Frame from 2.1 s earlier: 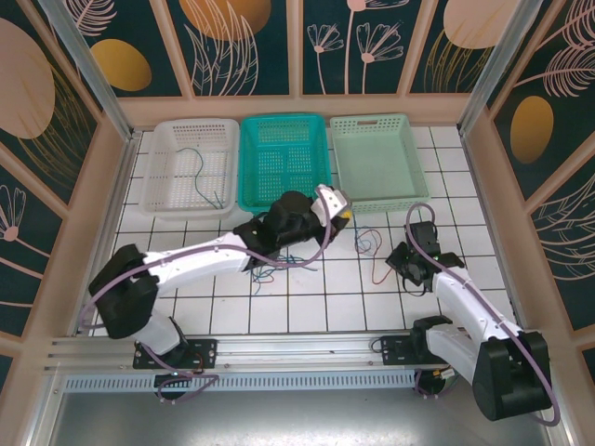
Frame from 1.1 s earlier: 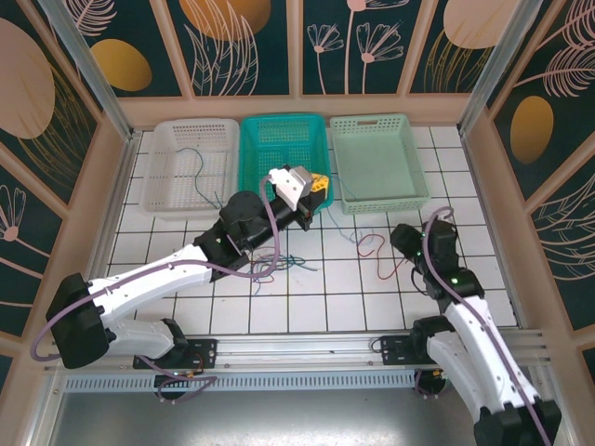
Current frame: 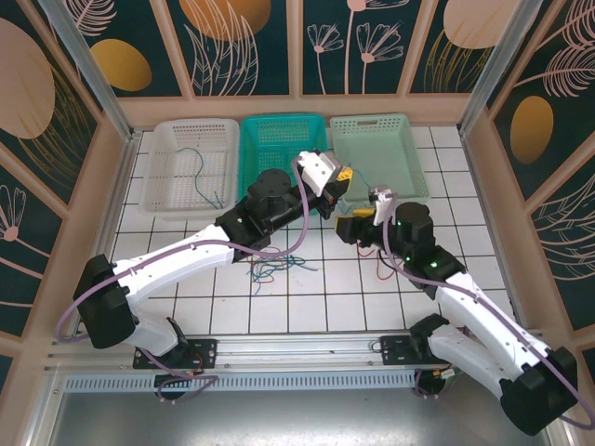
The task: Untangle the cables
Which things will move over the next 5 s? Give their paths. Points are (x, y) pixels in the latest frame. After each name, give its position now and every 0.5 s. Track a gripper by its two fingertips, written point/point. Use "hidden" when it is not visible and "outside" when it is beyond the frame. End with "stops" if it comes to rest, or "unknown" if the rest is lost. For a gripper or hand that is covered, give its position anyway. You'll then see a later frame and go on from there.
blue cable: (351, 204) (350, 223) (353, 223) (370, 195) (372, 195) (374, 195) (377, 188) (382, 179) (385, 178) (390, 181) (393, 184)
robot's left gripper: (350, 171)/(351, 171) (353, 171)/(353, 171) (348, 162)/(356, 170) (292, 157)/(327, 181) (323, 195)/(341, 212) (338, 197)/(355, 214) (364, 190)/(370, 198) (372, 204)/(373, 205) (369, 211)/(369, 212) (357, 230)/(360, 232) (341, 203)/(357, 218)
robot's right gripper: (337, 218)/(354, 213) (327, 207)/(345, 202) (327, 202)/(327, 202) (348, 177)/(348, 177) (351, 176)/(352, 176) (352, 176)/(352, 176) (357, 171)/(357, 171) (355, 167)/(355, 167) (370, 169)/(370, 169) (380, 154)/(380, 154) (380, 154)/(381, 154)

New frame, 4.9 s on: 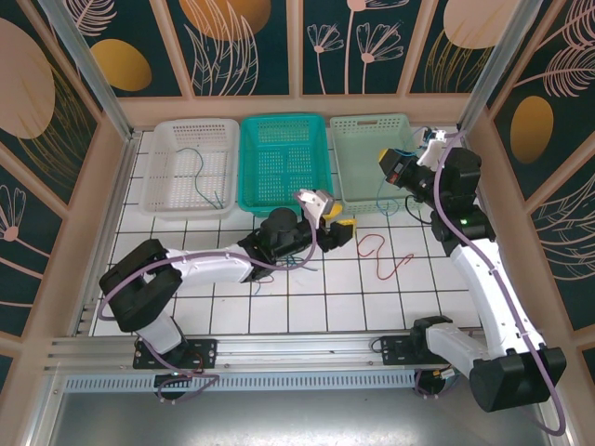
blue cable: (393, 184) (393, 186) (390, 188) (387, 187) (373, 180) (347, 191) (352, 188) (353, 188) (354, 201) (353, 199) (363, 199)
robot's left gripper: (342, 208)/(355, 221) (346, 192)/(358, 203) (363, 175)/(375, 192) (372, 186)/(374, 189) (351, 175)/(351, 175) (347, 167)/(347, 167) (347, 169)/(347, 169) (346, 172)/(347, 172) (348, 176)/(348, 176) (348, 176)/(348, 176) (349, 181)/(349, 181)
robot's right gripper: (381, 153)/(382, 153) (378, 157)/(378, 157) (368, 162)/(369, 162) (364, 164)/(364, 164) (376, 161)/(394, 168) (375, 182)/(389, 186) (372, 184)/(384, 185) (379, 182)/(390, 184) (362, 188)/(371, 188) (363, 191)/(365, 192) (383, 182)/(383, 182)

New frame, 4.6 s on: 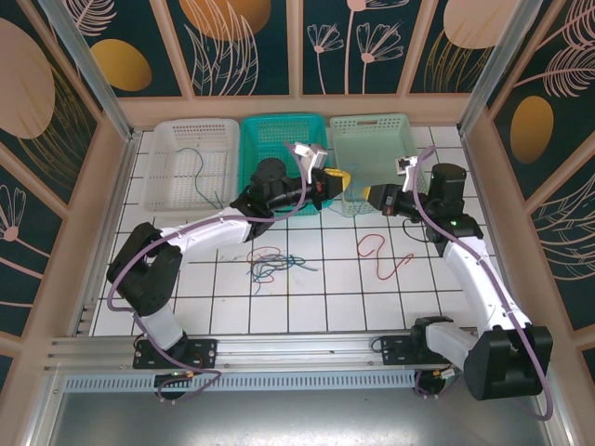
blue cable: (353, 198) (366, 199) (378, 199) (375, 202) (363, 207) (350, 211) (347, 215) (345, 218) (342, 220) (341, 223) (339, 226)
robot's left gripper: (348, 176)/(348, 176) (351, 184)/(351, 184) (343, 189)/(344, 190) (325, 180)/(334, 185) (340, 152)/(351, 166) (355, 173)/(361, 183) (351, 168)/(356, 178) (356, 177)/(360, 186) (358, 180)/(360, 186) stops
robot's right gripper: (364, 191)/(365, 191) (388, 183)/(388, 183) (406, 185)/(406, 185) (414, 174)/(414, 174) (385, 177)/(385, 177) (377, 181)/(377, 181) (377, 181)/(377, 181) (376, 181)/(376, 181) (372, 181)/(372, 181) (372, 182)/(372, 182) (371, 186)/(371, 186)

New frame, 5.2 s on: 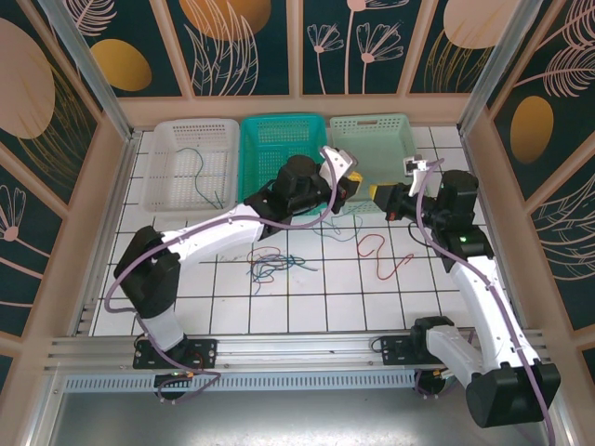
blue cable: (338, 227) (346, 245) (330, 230) (327, 230) (327, 230) (327, 230) (330, 229) (334, 225) (345, 210) (356, 194) (365, 179)
robot's left gripper: (357, 177)/(357, 177) (308, 157)/(314, 161) (291, 154)/(309, 161) (291, 161)/(310, 169) (283, 163)/(311, 172) (278, 169)/(306, 177) (274, 170)/(303, 178) (277, 171)/(305, 178) (295, 174)/(318, 183) (310, 184)/(328, 194) (313, 188)/(330, 198)
robot's right gripper: (371, 187)/(371, 187) (368, 194)/(368, 194) (370, 195)/(371, 195) (367, 199)/(374, 200) (334, 221)/(350, 218) (326, 219)/(342, 215) (329, 213)/(330, 213) (343, 202)/(343, 202) (353, 201)/(353, 201) (363, 182)/(363, 182) (390, 127)/(390, 127)

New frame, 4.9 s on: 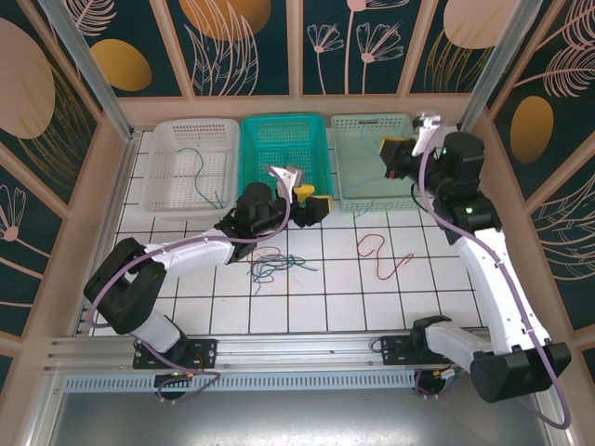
blue cable: (364, 181) (367, 173) (369, 164) (370, 165) (375, 163) stops
red cable: (380, 256) (380, 256) (380, 256) (380, 256) (380, 256) (380, 256) (380, 256) (380, 252) (379, 243) (371, 202) (366, 188)
robot's left gripper: (313, 188)/(330, 198) (303, 191)/(322, 200) (292, 194)/(314, 202) (286, 198)/(309, 206) (294, 200)/(314, 209) (299, 202)/(317, 212) (302, 205)/(320, 215) (302, 205)/(320, 216) (304, 205)/(321, 216) (315, 202)/(333, 213) (331, 191)/(345, 196)
robot's right gripper: (382, 141)/(383, 141) (397, 117)/(398, 117) (380, 151)/(380, 151) (374, 146)/(394, 152) (388, 157)/(414, 166) (386, 230)/(406, 244) (389, 249)/(407, 264) (395, 255)/(408, 267) (405, 241)/(405, 241) (401, 200)/(401, 200) (394, 187)/(394, 187)

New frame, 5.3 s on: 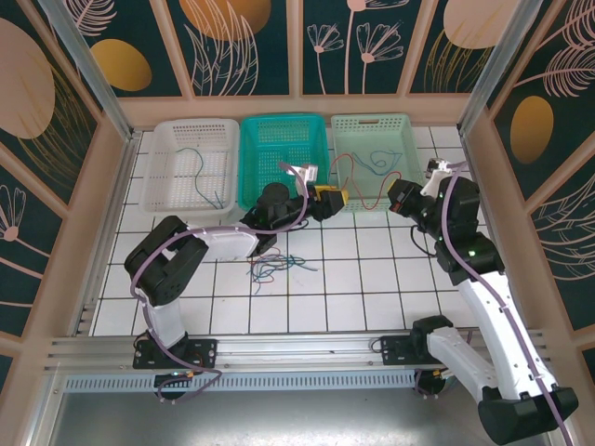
red cable: (363, 181) (365, 183) (362, 177) (362, 171) (362, 168) (362, 166) (361, 166) (361, 167) (365, 164) (382, 164) (378, 155)
robot's left gripper: (336, 189)/(346, 193) (335, 188)/(344, 194) (337, 184)/(342, 189) (340, 183)/(341, 183) (344, 191)/(345, 189) (334, 188)/(337, 185) (334, 182)/(337, 182) (340, 165)/(343, 166) (342, 167)/(342, 167) (343, 189)/(344, 190) (299, 208)/(299, 208)
robot's right gripper: (392, 183)/(392, 183) (395, 182)/(395, 182) (392, 181)/(392, 181) (393, 174)/(393, 174) (394, 170)/(394, 170) (394, 169)/(394, 169) (393, 169)/(393, 169) (391, 172)/(391, 172) (402, 165)/(402, 165) (430, 146)/(431, 146) (430, 128)/(431, 128)

